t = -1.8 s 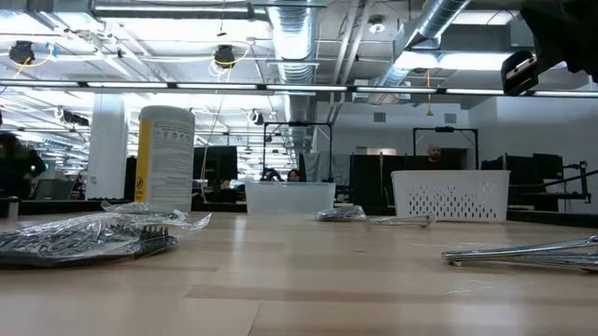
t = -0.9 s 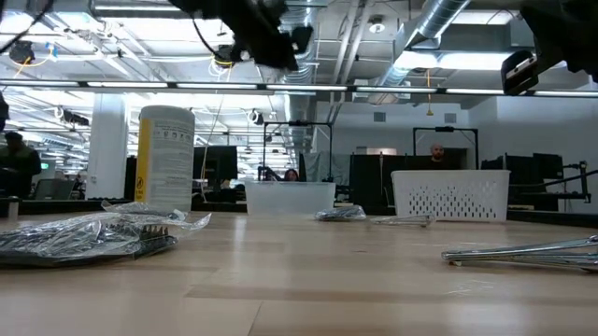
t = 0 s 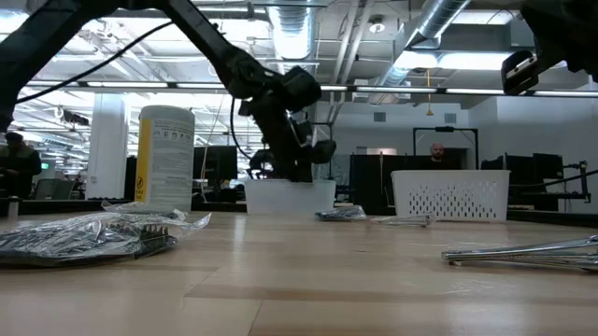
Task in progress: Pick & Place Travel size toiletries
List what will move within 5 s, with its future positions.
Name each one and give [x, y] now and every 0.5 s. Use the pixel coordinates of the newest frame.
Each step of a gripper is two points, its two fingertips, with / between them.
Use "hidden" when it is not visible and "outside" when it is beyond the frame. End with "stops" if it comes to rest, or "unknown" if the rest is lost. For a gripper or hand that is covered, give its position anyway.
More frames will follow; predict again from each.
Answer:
bundle of metal cutlery: [403, 220] [403, 220] [403, 220] [403, 220] [403, 220] [403, 220] [403, 220] [403, 220] [403, 219] [393, 164] [376, 71]
robot's left gripper: [304, 187]/[308, 187] [306, 185]/[315, 183] [319, 108]/[336, 93] outside outside outside outside outside outside outside outside
robot's right gripper: [522, 12]/[522, 12] [522, 12]/[522, 12] [522, 12]/[522, 12] outside outside outside [427, 129]/[432, 127] [409, 206]/[414, 204] [414, 234]/[417, 230] [407, 218]/[408, 218] [351, 70]/[352, 74]

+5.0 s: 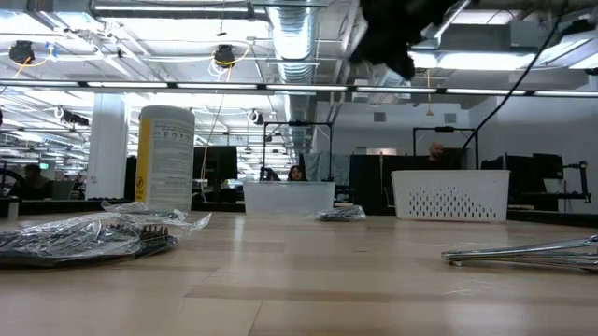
bundle of metal cutlery: [376, 71] [342, 5] hidden hidden hidden hidden hidden hidden hidden hidden hidden
robot's left gripper: outside outside outside outside outside outside outside outside outside [304, 30]/[305, 26] [292, 113]/[295, 111]
robot's right gripper: [351, 70]/[352, 74] [332, 2]/[332, 9] outside outside outside outside outside outside outside outside outside

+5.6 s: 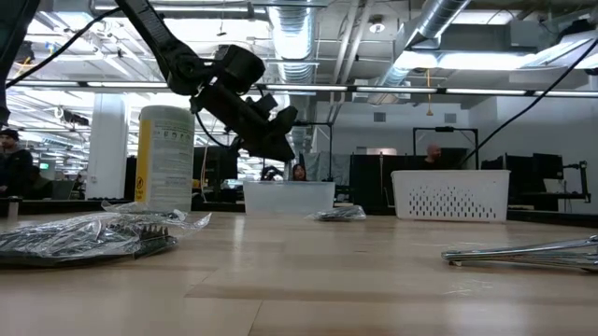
bundle of metal cutlery: [529, 255] [529, 255] [529, 255] [529, 255] [526, 252] [523, 250] [519, 215] hidden hidden hidden hidden
robot's left gripper: [288, 160]/[294, 157] [287, 144]/[303, 134] outside outside outside outside outside outside outside outside outside
robot's right gripper: outside outside [428, 27]/[415, 50] [505, 170]/[467, 182] [585, 274]/[531, 258] [562, 285]/[550, 279] [521, 191]/[516, 193] outside outside outside outside

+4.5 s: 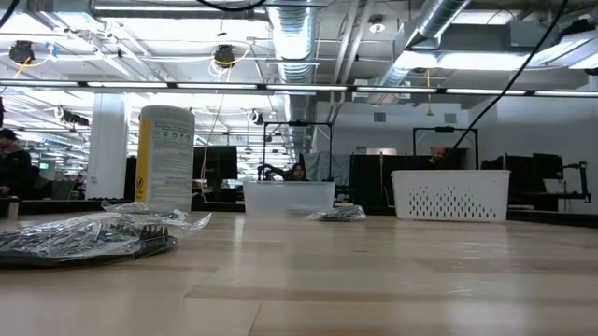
bundle of metal cutlery: hidden hidden hidden hidden hidden hidden [297, 74] [294, 135] [291, 182] [296, 208] [296, 208]
robot's left gripper: outside outside outside outside outside outside [292, 78]/[295, 76] [295, 138]/[298, 137] [289, 167]/[292, 166] [284, 168]/[295, 165] [291, 104]/[304, 93]

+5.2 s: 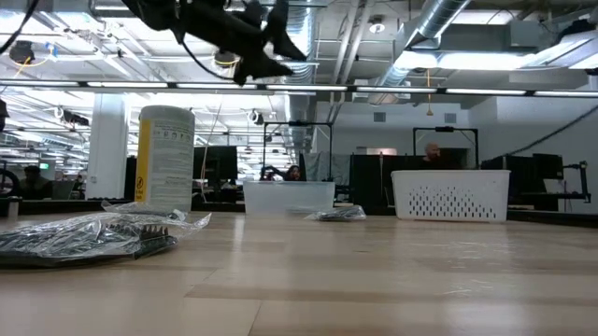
plastic-wrapped cutlery pack: [340, 214] [340, 214] [340, 214] [340, 214] [339, 214] [335, 215] [336, 205] [334, 119] [323, 43] hidden hidden
robot's left gripper: [294, 74]/[306, 61] [311, 70]/[324, 51] [343, 108]/[360, 92] [345, 170]/[366, 168] [337, 211]/[357, 213] [334, 218]/[342, 219] [341, 211]/[341, 211] [342, 110]/[342, 110] outside outside outside
robot's right gripper: outside outside outside outside outside outside outside outside [545, 29]/[545, 29] [538, 54]/[538, 54] [538, 54]/[538, 54]

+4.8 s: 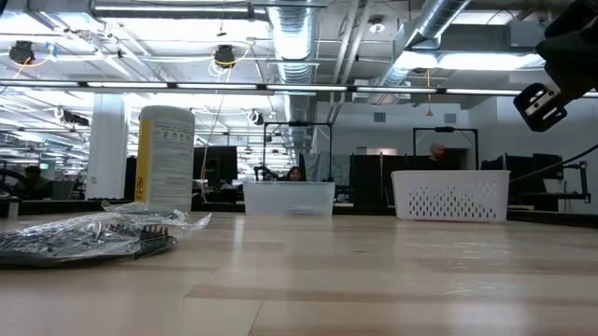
plastic-wrapped cutlery pack: [142, 213] [142, 213] [142, 213] [142, 213] [142, 213] [142, 213] [142, 213] [142, 213] [144, 213] [152, 203] [162, 53]
robot's left gripper: outside outside outside outside [177, 70]/[187, 44] [149, 161]/[173, 158] [127, 193]/[161, 189] [123, 217]/[161, 208] [131, 220]/[149, 216] [150, 212]/[150, 212] [187, 107]/[188, 107]

